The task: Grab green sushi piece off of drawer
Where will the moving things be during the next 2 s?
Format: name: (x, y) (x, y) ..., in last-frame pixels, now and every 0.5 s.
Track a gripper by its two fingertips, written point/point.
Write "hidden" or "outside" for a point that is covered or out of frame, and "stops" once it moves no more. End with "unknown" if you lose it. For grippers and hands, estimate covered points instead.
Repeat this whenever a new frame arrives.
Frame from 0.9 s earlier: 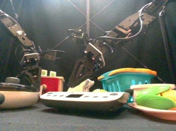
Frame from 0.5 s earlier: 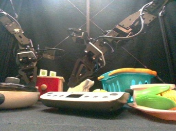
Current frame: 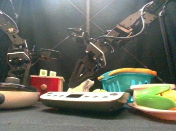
left gripper: (23, 92)/(27, 91) (24, 88)/(29, 86) (29, 81)/(34, 80) (35, 75)/(39, 73) (40, 68)/(44, 67)

